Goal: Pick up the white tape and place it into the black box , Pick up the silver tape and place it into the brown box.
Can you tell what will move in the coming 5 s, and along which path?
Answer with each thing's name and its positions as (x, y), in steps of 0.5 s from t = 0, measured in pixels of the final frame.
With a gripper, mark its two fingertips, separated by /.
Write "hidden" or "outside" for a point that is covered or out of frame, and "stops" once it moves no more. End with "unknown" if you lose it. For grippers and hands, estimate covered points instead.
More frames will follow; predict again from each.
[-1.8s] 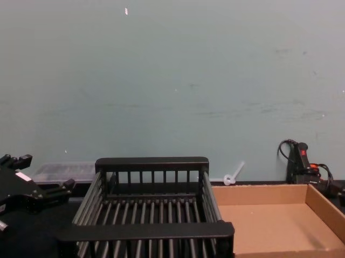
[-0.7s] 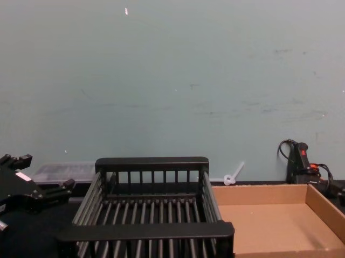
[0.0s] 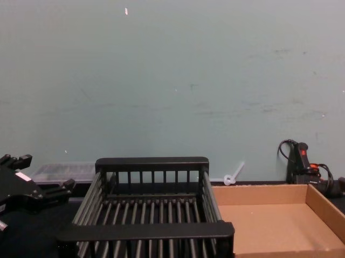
robot's right gripper: (341, 178)/outside outside outside outside outside outside outside outside outside outside outside

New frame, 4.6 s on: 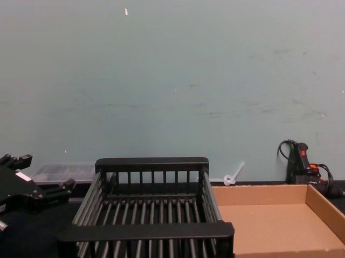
white tape roll: hidden hidden hidden hidden hidden (300, 228) (256, 195) (221, 182) (196, 181) (180, 180) (177, 202)
robot's right gripper: outside outside outside outside outside (314, 204)/(318, 202) (268, 171)/(271, 169) (233, 157)/(236, 155) (202, 157)/(205, 155) (194, 160)/(196, 158) (192, 160)/(197, 157)

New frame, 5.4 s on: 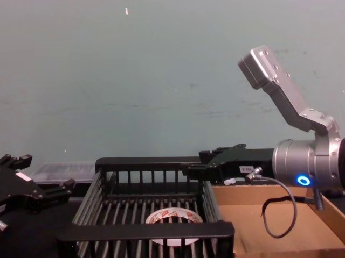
robot's right gripper: (185, 163)/(201, 154) (179, 167)/(207, 151) (184, 162)/(213, 146) (209, 161)/(239, 146) (242, 185)/(273, 167) (270, 236)/(300, 212) outside/(305, 250) outside outside outside outside

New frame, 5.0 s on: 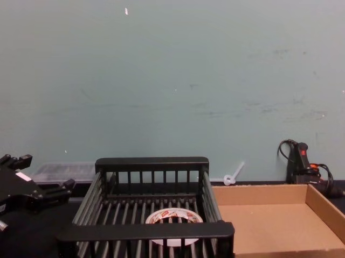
silver tape roll: hidden hidden hidden hidden hidden hidden (291, 256) (294, 232) (293, 213) (289, 210) (290, 223)
robot's right gripper: outside outside outside outside outside outside outside (298, 209)/(303, 206) (298, 192)/(304, 190) (291, 195)/(296, 193) (290, 196)/(297, 193)

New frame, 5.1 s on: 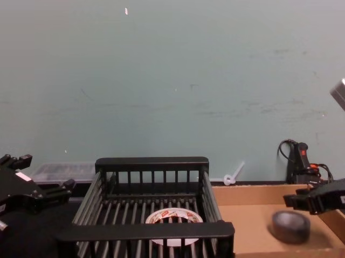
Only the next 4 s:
robot's right gripper: (289, 196)/(297, 193) (280, 199)/(304, 190) (277, 201)/(308, 188) (277, 196)/(309, 184) (281, 175)/(315, 161) (289, 170)/(328, 159) (293, 172)/(333, 162) stops

